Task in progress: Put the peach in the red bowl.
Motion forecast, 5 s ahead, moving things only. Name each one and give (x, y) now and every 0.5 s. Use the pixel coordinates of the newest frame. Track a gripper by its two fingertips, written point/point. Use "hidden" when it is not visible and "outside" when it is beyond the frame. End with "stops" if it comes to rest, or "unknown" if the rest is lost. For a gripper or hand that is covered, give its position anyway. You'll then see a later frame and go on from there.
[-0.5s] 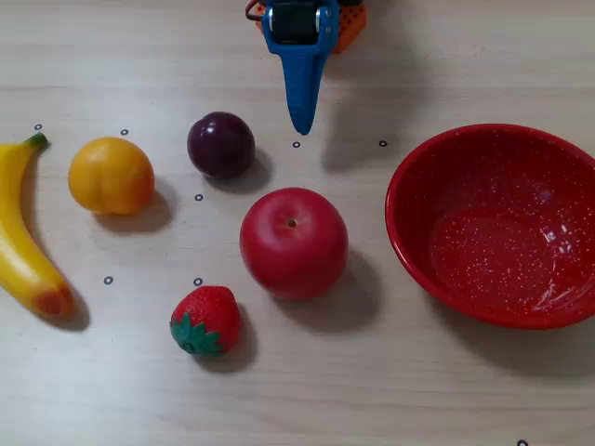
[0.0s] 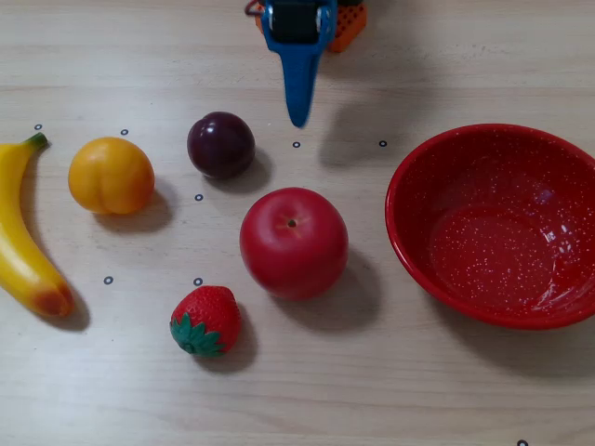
yellow-orange peach: (112, 176) (112, 176) (112, 176) (111, 176) (110, 177) (109, 177) (76, 83) (510, 75) (485, 218) (485, 228) (484, 235)
blue robot gripper: (299, 126)/(301, 115) (216, 140)/(223, 108) (132, 154)/(145, 100) (96, 178)/(108, 109) (101, 202)/(115, 131) (107, 227)/(121, 152) (59, 130)/(90, 59) (557, 116)/(471, 58) (515, 269)/(461, 201) (458, 164)/(432, 125) (398, 86)/(396, 71)

